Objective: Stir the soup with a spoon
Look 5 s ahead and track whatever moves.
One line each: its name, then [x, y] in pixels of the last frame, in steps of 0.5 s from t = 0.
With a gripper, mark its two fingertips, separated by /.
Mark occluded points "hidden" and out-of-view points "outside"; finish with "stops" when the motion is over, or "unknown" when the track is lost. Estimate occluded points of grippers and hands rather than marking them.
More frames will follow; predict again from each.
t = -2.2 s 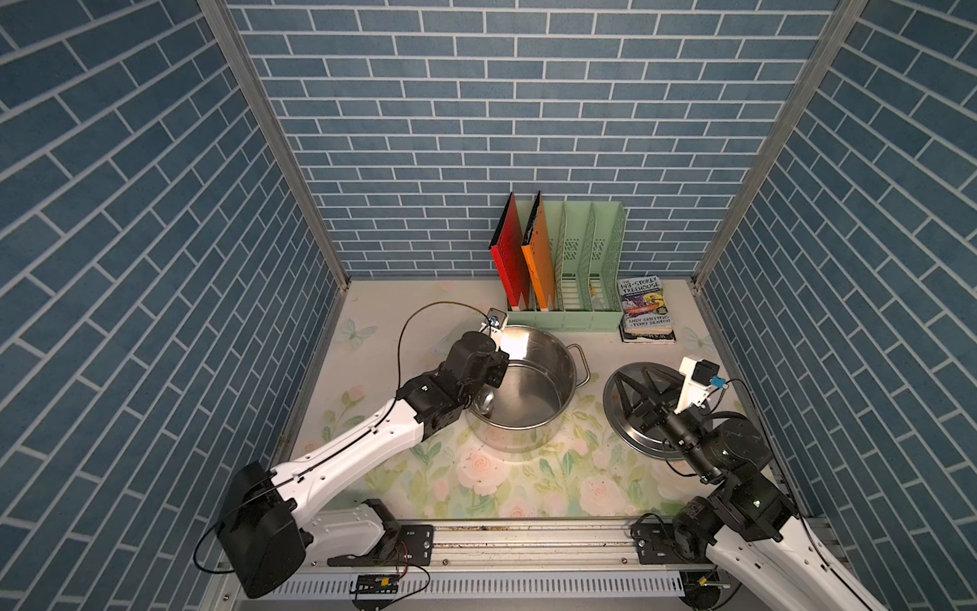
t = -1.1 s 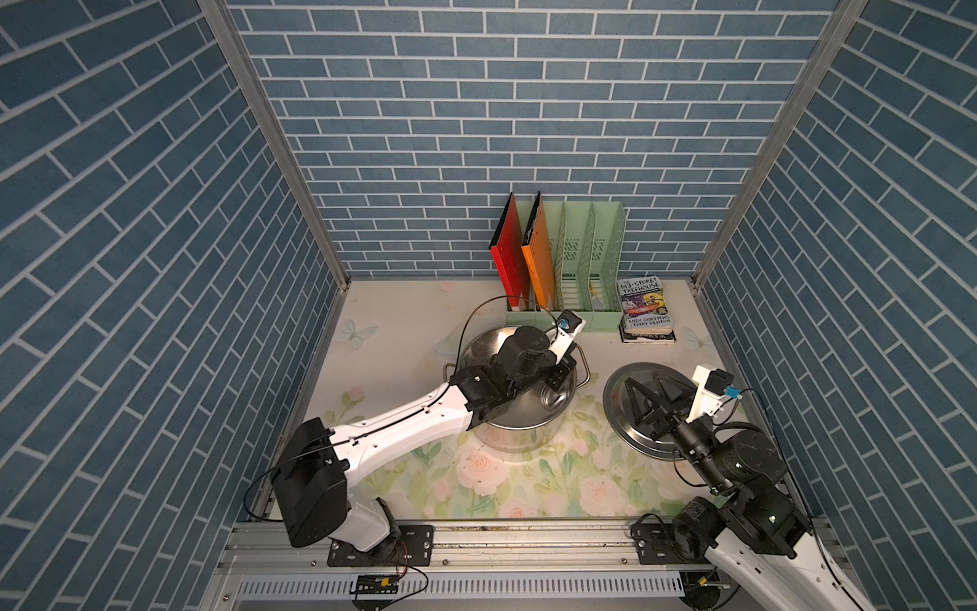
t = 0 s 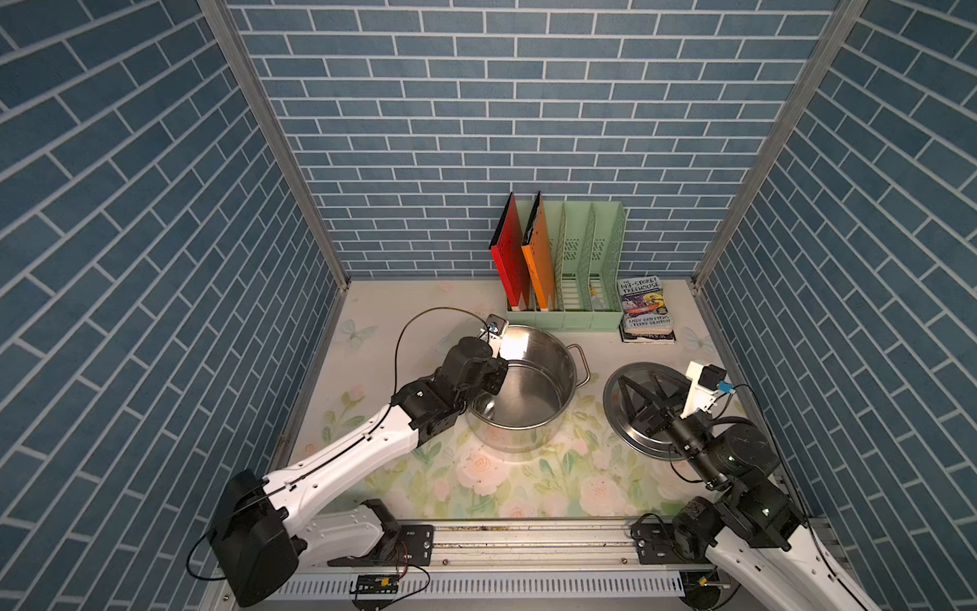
metal ladle spoon: [492, 390] [521, 360] [556, 382] [536, 408] [496, 402] [502, 379] [531, 365] [532, 387] [519, 402] [497, 392] [513, 376]
robot's left gripper: [496, 349]/[498, 350] [530, 324]/[532, 325] [575, 345]/[577, 346] [552, 371]/[554, 373] [500, 364]/[502, 365] [508, 333]/[510, 334] [543, 329]/[545, 331] [570, 351]/[572, 352] [538, 369]/[540, 370] [495, 353]/[497, 354] [519, 324]/[521, 325]

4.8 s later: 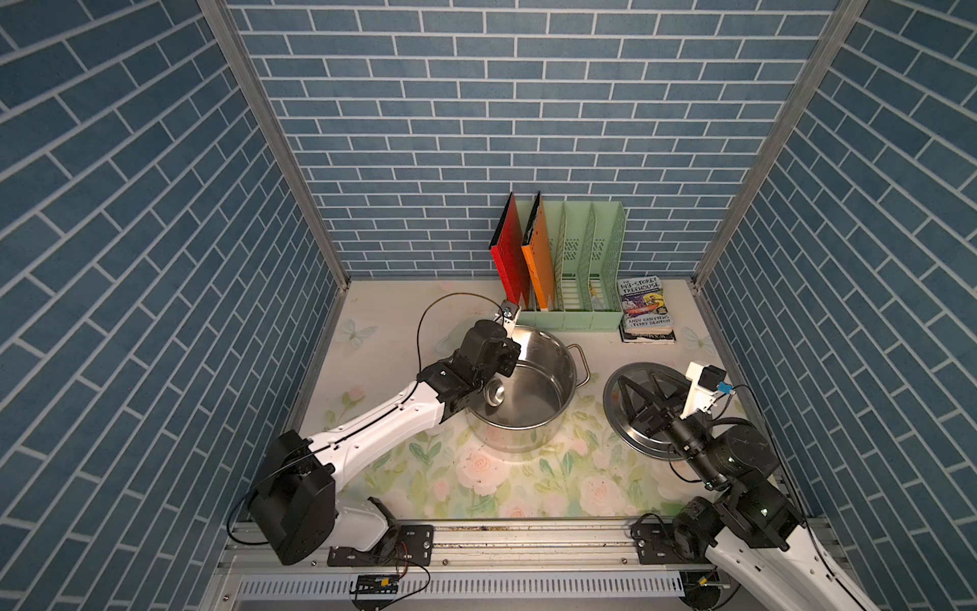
metal ladle spoon: [501, 376] [539, 377] [542, 394] [509, 399] [500, 385] [522, 375] [550, 390] [511, 408] [496, 388] [524, 386] [550, 386]
robot's left gripper: [507, 334]/[509, 335] [550, 323]/[552, 324] [569, 362]/[571, 363] [516, 370]/[518, 371] [501, 343]/[503, 344] [532, 327]/[534, 328] [563, 353]/[565, 355] [527, 369]/[529, 371] [504, 346]/[506, 347] [537, 326]/[539, 327] [565, 351]/[567, 353]

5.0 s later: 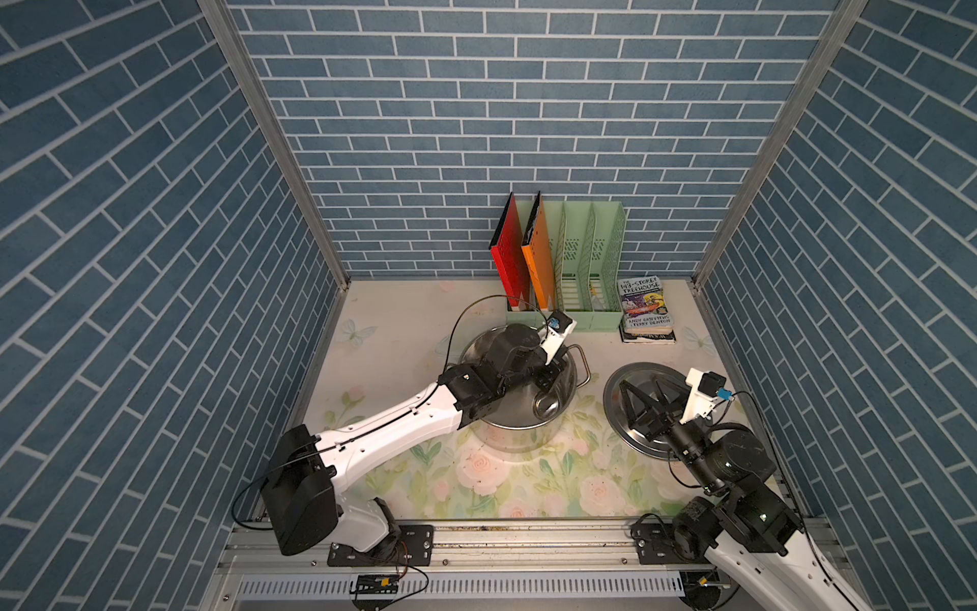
metal ladle spoon: [550, 385] [518, 411] [492, 388] [524, 365] [540, 388] [518, 398] [507, 367] [554, 371] [540, 402] [503, 387] [521, 372]
robot's left gripper: [564, 348]/[566, 350] [535, 376]/[537, 378] [496, 348]/[498, 349] [543, 315]/[545, 316] [577, 349]/[578, 351] [520, 358]/[522, 359] [511, 326]/[513, 327] [566, 330]/[568, 331] [555, 365]/[557, 367] [493, 348]/[495, 349] [529, 318]/[531, 319]

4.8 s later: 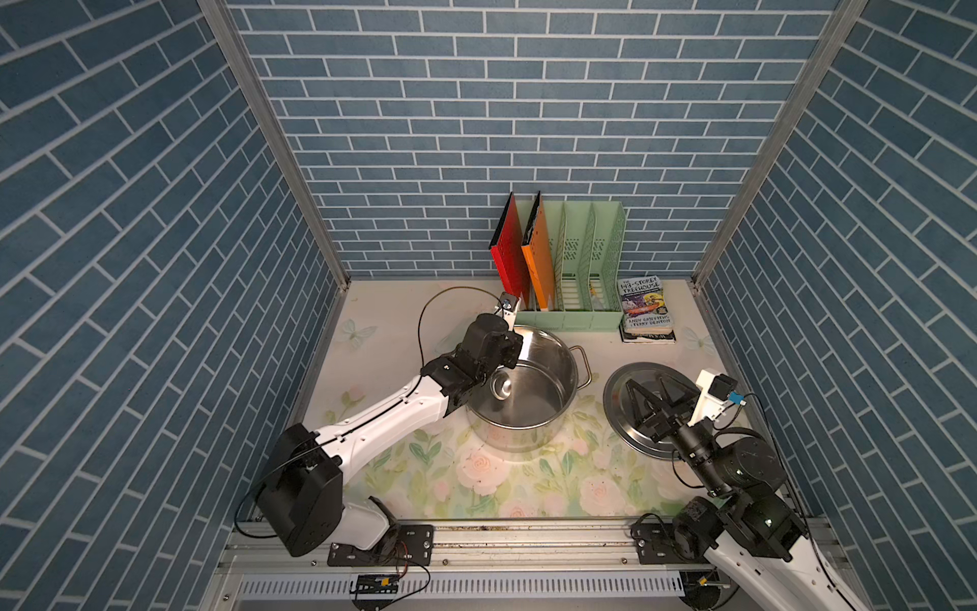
metal ladle spoon: [507, 368] [549, 380] [522, 395] [501, 389] [523, 373] [532, 387] [513, 407] [507, 378] [541, 375] [526, 400] [503, 387]
robot's left gripper: [510, 326]/[512, 327] [571, 336]/[573, 338] [533, 368]/[535, 369] [493, 351]/[495, 352] [528, 324]/[530, 324] [569, 352]/[571, 353] [527, 374]/[529, 375] [506, 331]/[508, 332] [560, 336]/[561, 338] [545, 372]/[547, 374] [487, 346]/[489, 347]

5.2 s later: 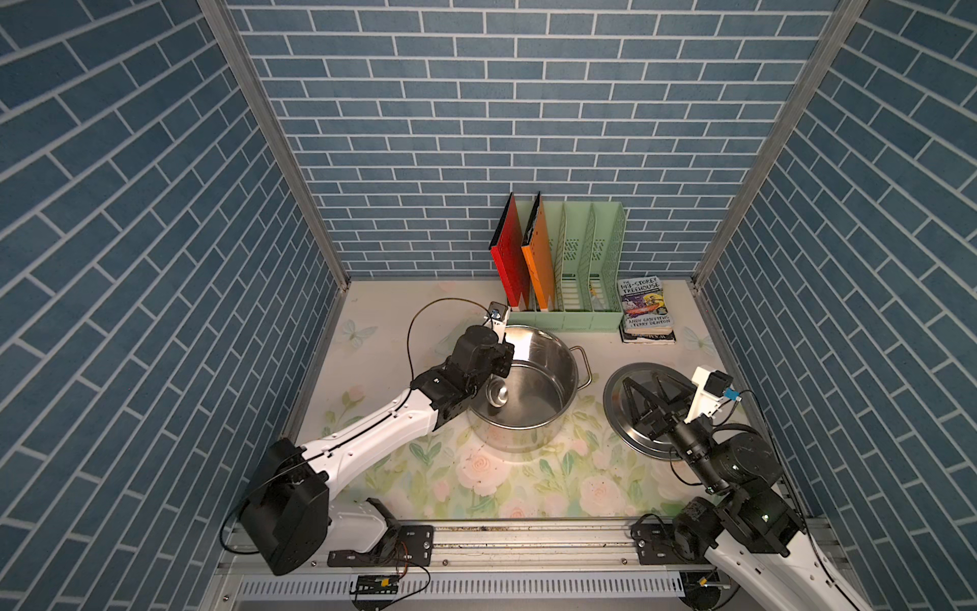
metal ladle spoon: [501, 374] [544, 383] [538, 406] [504, 400] [506, 383] [512, 374] [526, 374] [535, 375] [539, 376] [565, 356] [609, 383]
robot's left gripper: [502, 334]/[504, 335] [569, 335]/[571, 336] [556, 381]/[558, 383] [506, 355]/[508, 357] [521, 337]/[523, 338] [540, 344]/[541, 347] [552, 408]/[551, 409] [559, 416]/[558, 417] [561, 416]/[560, 416] [556, 406]/[556, 426] [421, 304]/[477, 314]
robot's right gripper: [626, 380]/[650, 373] [632, 381]/[655, 374] [631, 381]/[655, 374] [626, 379]/[650, 372] [632, 373]/[654, 365] [609, 357]/[623, 358] [564, 355]/[572, 362] [549, 361]/[549, 363] [535, 374]/[533, 374] [550, 364]/[550, 364] [615, 375]/[615, 375]

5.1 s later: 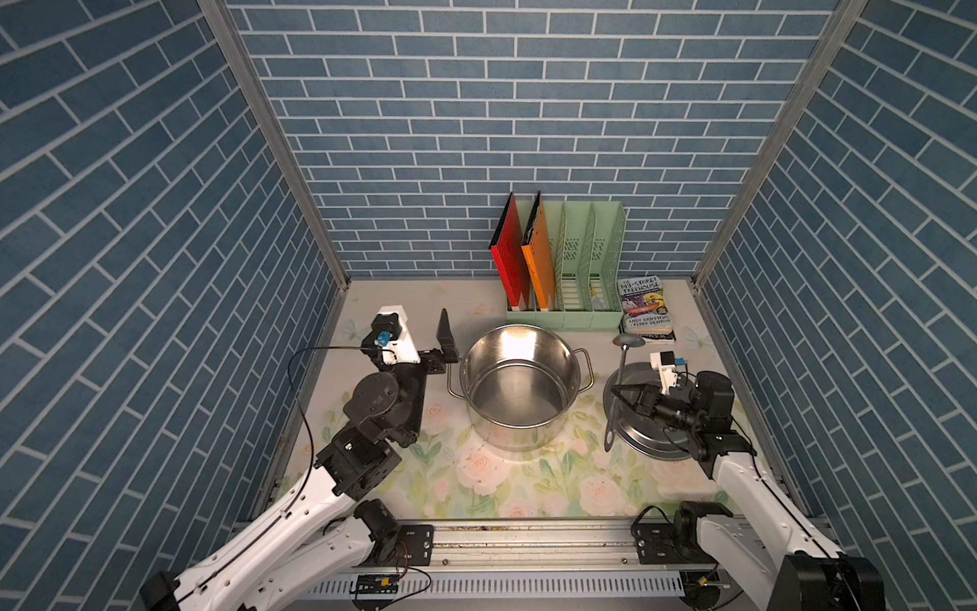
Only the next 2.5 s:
metal ladle spoon: [618, 390] [604, 412] [591, 429] stops
robot's left gripper: [394, 315]/[447, 313] [381, 345]/[428, 334] [376, 351]/[424, 339] [362, 364]/[406, 345] [354, 380]/[396, 366] [363, 376]/[404, 367]
robot's right gripper: [613, 388]/[613, 388] [588, 421]/[588, 421] [585, 427]/[587, 427] [592, 410]/[609, 414] [649, 337]/[690, 339] [646, 359]/[685, 359]

